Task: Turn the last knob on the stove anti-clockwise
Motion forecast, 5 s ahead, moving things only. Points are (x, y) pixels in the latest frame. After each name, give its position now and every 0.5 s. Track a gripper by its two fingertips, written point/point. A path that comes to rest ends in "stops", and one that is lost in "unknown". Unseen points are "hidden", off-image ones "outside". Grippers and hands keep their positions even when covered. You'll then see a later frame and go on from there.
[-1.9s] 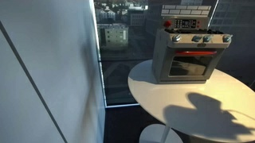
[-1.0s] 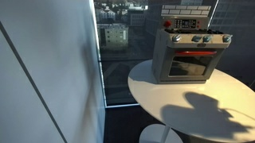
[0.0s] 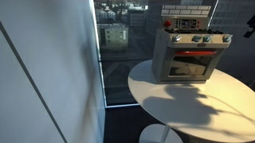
gripper: outside/(246, 38) (248, 40)/(231, 34) (242, 41)/(225, 35) (242, 41)/(225, 35) (240, 40)/(224, 35) (239, 40)/(223, 34) (236, 39)/(221, 32) (234, 38)/(220, 30) stops

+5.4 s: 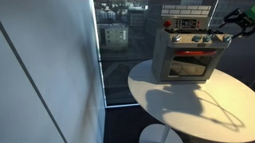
gripper: (231, 38)/(219, 28) (229, 38)/(218, 28) (228, 38)/(219, 30) (227, 39)/(222, 35) (227, 39)/(223, 35) (227, 39)/(223, 35) (228, 38)/(223, 36) (228, 38)/(223, 36) (229, 37)/(223, 36) (236, 36)/(225, 34) (249, 36)/(231, 34)

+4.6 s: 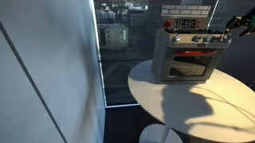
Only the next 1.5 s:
gripper: (239, 36)/(225, 34) (252, 37)/(233, 34) outside/(247, 35) outside

